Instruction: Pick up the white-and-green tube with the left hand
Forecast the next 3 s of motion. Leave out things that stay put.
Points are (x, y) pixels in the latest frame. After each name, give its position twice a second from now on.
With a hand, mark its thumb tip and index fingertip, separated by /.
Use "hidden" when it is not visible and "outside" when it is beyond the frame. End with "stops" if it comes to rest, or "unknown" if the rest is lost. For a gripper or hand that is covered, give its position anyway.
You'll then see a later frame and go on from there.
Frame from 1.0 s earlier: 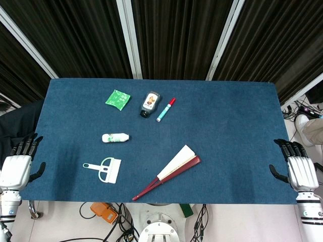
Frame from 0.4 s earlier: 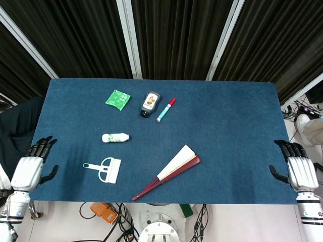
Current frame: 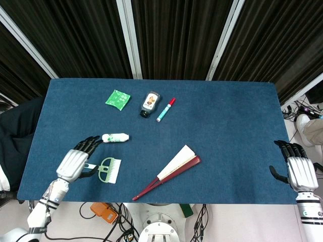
white-and-green tube: (116, 138) (116, 138) (116, 138) (115, 138) (115, 137) (112, 136) (111, 128)
left robot hand: (97, 167)/(102, 141) (119, 153)/(128, 130) (121, 144)/(126, 128) (120, 143)/(124, 131) (116, 142)/(120, 131) (112, 141)/(115, 131) (110, 133)/(114, 123)

